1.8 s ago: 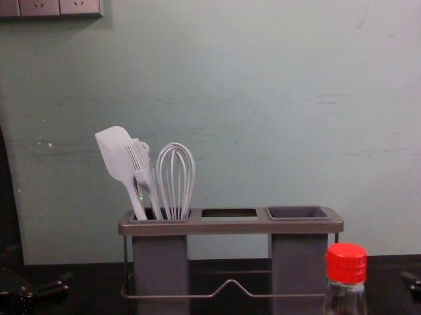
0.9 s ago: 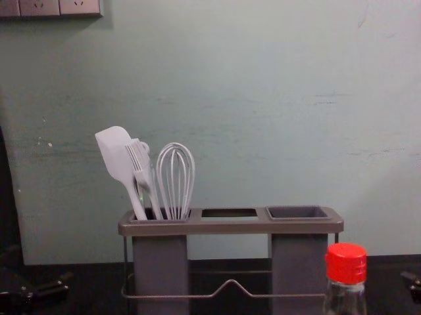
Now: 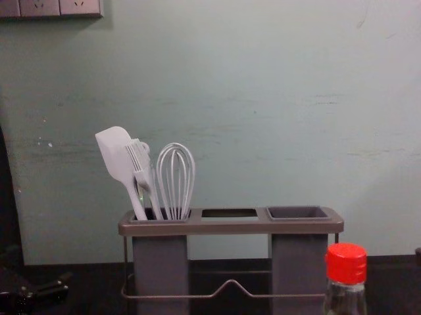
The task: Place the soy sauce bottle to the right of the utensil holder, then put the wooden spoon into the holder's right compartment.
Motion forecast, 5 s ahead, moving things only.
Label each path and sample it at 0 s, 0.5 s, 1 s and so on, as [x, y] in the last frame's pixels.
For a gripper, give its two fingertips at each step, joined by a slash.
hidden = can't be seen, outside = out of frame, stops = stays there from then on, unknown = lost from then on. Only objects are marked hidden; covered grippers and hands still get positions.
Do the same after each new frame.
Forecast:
robot's right gripper: [420, 258]/outside outside outside [392, 314]/[419, 269] [340, 297]/[373, 259] [307, 278]/[344, 245] [297, 279]/[335, 247] [302, 274]/[331, 249] [311, 267]/[325, 255] [326, 246]/[340, 234] [411, 218]/outside

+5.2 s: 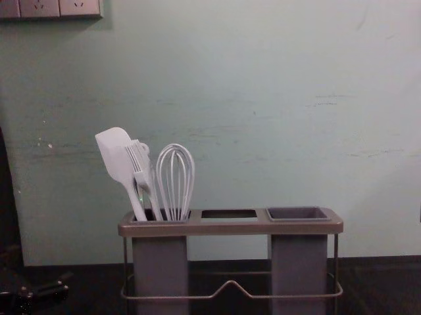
soy sauce bottle with red cap: hidden [394, 261] [387, 262] [382, 262] [378, 266] stops
robot's right gripper: outside [384, 210]/[398, 202] [357, 208]/[371, 200] [354, 212]/[369, 205] [346, 215]/[375, 200] [343, 218]/[380, 199] [354, 210]/[392, 191] [386, 177]/outside [342, 247]/[366, 203] outside outside

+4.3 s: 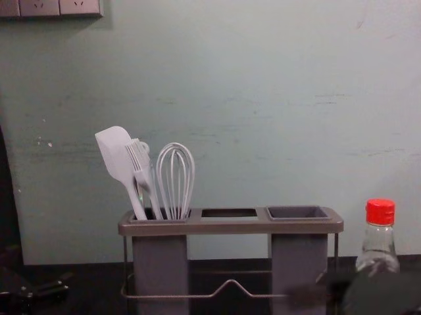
wooden spoon: hidden hidden hidden hidden hidden hidden hidden [266, 279] [289, 234] [318, 178] [347, 121]
robot's right gripper: outside/[292, 295] outside outside outside outside outside outside [191, 307]/[228, 266] [316, 186]/[350, 164] [362, 144]/[398, 128] [320, 70]/[360, 58]

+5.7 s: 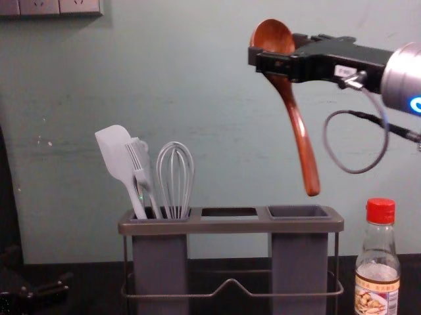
wooden spoon: [287, 97] [269, 111] [271, 126] [277, 148] [280, 168] [283, 188] [284, 199] [280, 206] stops
robot's right gripper: [252, 56]/[291, 43] [233, 74]/[272, 57] [238, 88]/[278, 69] [243, 117]/[282, 98] [251, 144]/[290, 124] [255, 161]/[294, 141] [260, 166]/[299, 146] [256, 168]/[302, 144] [257, 157]/[304, 133] [287, 114]/[339, 94] [344, 153]/[397, 129]

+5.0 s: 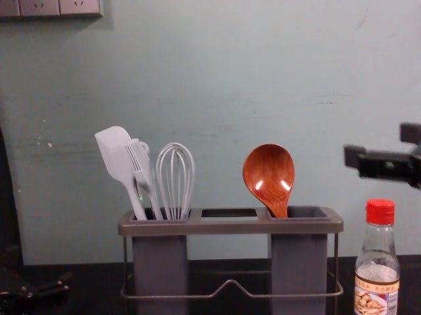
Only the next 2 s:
robot's right gripper: [344, 153]/[397, 129] [399, 261]/outside [409, 279]/outside [404, 280]/outside [404, 279]/outside

